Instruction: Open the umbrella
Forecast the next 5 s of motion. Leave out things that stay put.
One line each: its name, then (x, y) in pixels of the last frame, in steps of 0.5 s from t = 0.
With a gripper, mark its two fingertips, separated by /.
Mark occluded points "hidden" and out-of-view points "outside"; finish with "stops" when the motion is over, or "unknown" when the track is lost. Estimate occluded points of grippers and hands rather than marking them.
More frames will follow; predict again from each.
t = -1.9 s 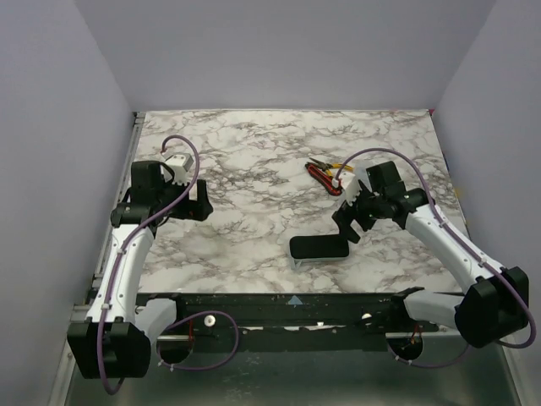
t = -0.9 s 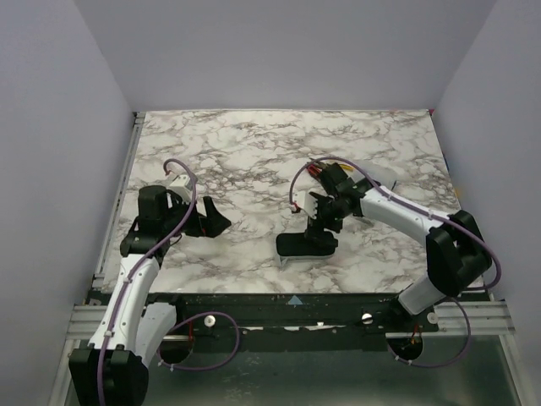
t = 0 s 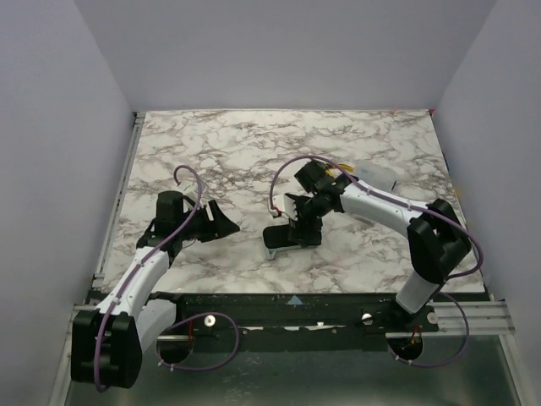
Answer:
black zippered case: (292, 238) (292, 234) (289, 227) (291, 228) (293, 232) (293, 232) (293, 230) (293, 229) (293, 229) (293, 229) (290, 226)
robot's left gripper: (228, 230)/(239, 227) (249, 235)/(254, 234) (263, 235)/(266, 235) (260, 227)/(266, 227) (249, 231)/(253, 231) (266, 241)/(269, 242) (269, 241)/(277, 242) (264, 236)/(270, 238) (260, 232)/(267, 235) (266, 232)/(270, 234) (262, 228)/(263, 228)
robot's right gripper: (301, 246)/(298, 219) (304, 246)/(304, 226) (299, 239)/(304, 221) (301, 242)/(305, 224) stops

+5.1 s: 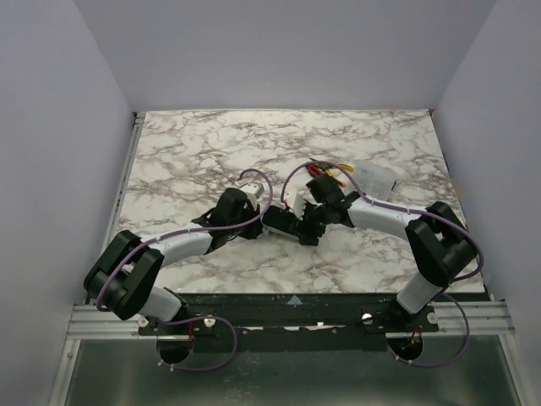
black zippered case: (290, 225) (295, 230) (300, 238) (301, 237) (302, 236) (303, 239) (304, 239) (308, 240) stops
robot's left gripper: (261, 226)/(262, 227) (253, 214)/(253, 214) (264, 221)/(273, 227) (273, 245)/(279, 251) (272, 245)/(277, 249) (273, 241)/(273, 241) (274, 244)/(277, 248) (280, 247)/(284, 253) (283, 247)/(287, 252) (286, 249)/(286, 249) (281, 237)/(281, 237)
robot's right gripper: (301, 243)/(305, 226) (314, 248)/(314, 230) (316, 247)/(313, 229) (316, 247)/(313, 229) (316, 247)/(313, 229) (319, 245)/(313, 227) (321, 245)/(314, 228) (326, 247)/(320, 229) stops

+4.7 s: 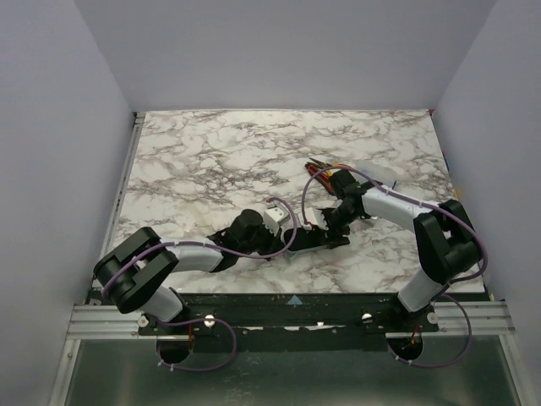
black zippered case: (312, 239) (311, 238) (310, 237) (309, 233) (310, 230) (317, 229) (314, 228) (311, 229) stops
robot's left gripper: (284, 245)/(284, 245) (282, 238)/(282, 238) (282, 242)/(282, 242) (280, 244)/(280, 244) (291, 250)/(291, 250) (303, 253)/(303, 253) (302, 251)/(302, 251) (294, 232)/(294, 232) (282, 214)/(282, 214) (273, 218)/(282, 223) (254, 197)/(277, 211)
robot's right gripper: (328, 247)/(322, 230) (329, 247)/(322, 230) (326, 237)/(314, 222) (321, 223)/(312, 195) (320, 227)/(331, 211) (315, 232)/(330, 226) (315, 233)/(323, 229) (314, 232)/(318, 228) (314, 233)/(317, 228) (315, 231)/(318, 223) (316, 225)/(328, 208)

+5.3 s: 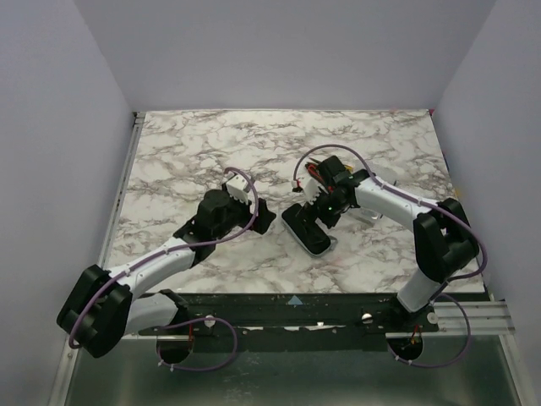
robot's left gripper: (253, 203)/(276, 215) (265, 231)/(283, 246) (283, 231)/(292, 239) (289, 234)/(289, 234) (277, 229)/(277, 229) (278, 236)/(278, 236) (281, 239)/(281, 239) (279, 240)/(279, 240) (279, 240)/(279, 240) (279, 240)/(279, 240) (285, 245)/(285, 245)
robot's right gripper: (310, 241)/(323, 222) (314, 241)/(318, 229) (313, 241)/(317, 231) (313, 242)/(317, 233) (316, 245)/(318, 235) (316, 233)/(316, 210) (309, 235)/(310, 208) (312, 239)/(311, 223) (316, 242)/(309, 229) (314, 238)/(300, 214) (320, 224)/(325, 200)

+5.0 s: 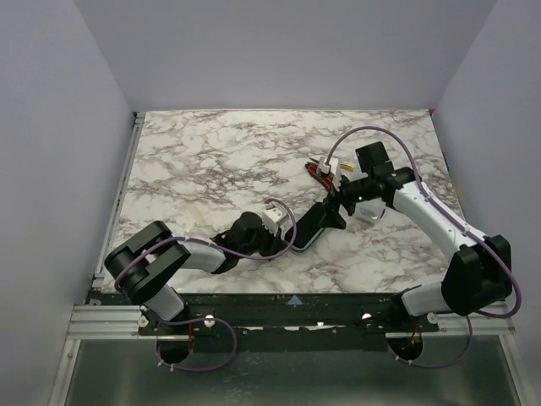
black zippered case: (309, 227) (309, 226) (310, 225) (310, 225) (308, 226) (308, 227) (308, 229) (305, 234) (303, 239) (303, 241) (294, 235)
blue folding umbrella: hidden hidden hidden hidden hidden hidden (311, 226) (309, 230) (309, 231) (309, 231) (298, 230)
robot's left gripper: (286, 245)/(286, 245) (297, 247)/(297, 247) (300, 252)/(300, 252) (293, 247)/(293, 247) (289, 222)/(289, 222) (271, 204)/(285, 211) (253, 195)/(273, 205) (264, 205)/(277, 213) (273, 228)/(282, 234) (269, 233)/(278, 240) (254, 214)/(265, 222)
robot's right gripper: (320, 224)/(326, 200) (315, 224)/(332, 224) (316, 225)/(318, 225) (315, 226)/(315, 226) (314, 225)/(314, 225) (311, 218)/(314, 215) (308, 225)/(312, 222) (300, 250)/(302, 244) (304, 246)/(306, 238) (303, 231)/(312, 217) (303, 239)/(310, 227)

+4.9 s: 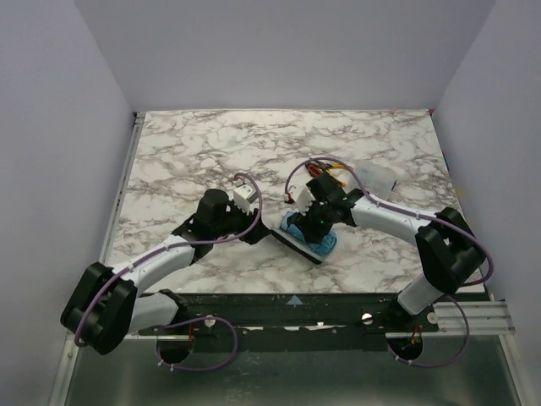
black zippered case: (304, 238) (250, 222) (205, 199) (204, 195) stops
blue folding umbrella: (309, 233) (255, 218) (210, 192) (244, 179) (273, 178) (285, 188) (292, 194) (292, 193) (288, 192) (280, 198) (269, 205)
robot's left gripper: (261, 223)/(271, 231) (195, 185)/(217, 189) (158, 184)/(187, 183) (163, 151)/(190, 154) (220, 155)/(233, 161) (248, 174)/(258, 181) (263, 176)/(270, 180) (266, 177)/(266, 177) (242, 166)/(242, 166) (215, 155)/(231, 165) (247, 181)/(252, 219)
robot's right gripper: (306, 240)/(313, 228) (252, 223)/(260, 213) (204, 199)/(212, 190) (237, 160)/(244, 154) (280, 190)/(286, 177) (297, 198)/(301, 182) (297, 204)/(298, 187) (298, 202)/(300, 186) (304, 201)/(306, 185) (309, 209)/(311, 194) (289, 218)/(292, 208)

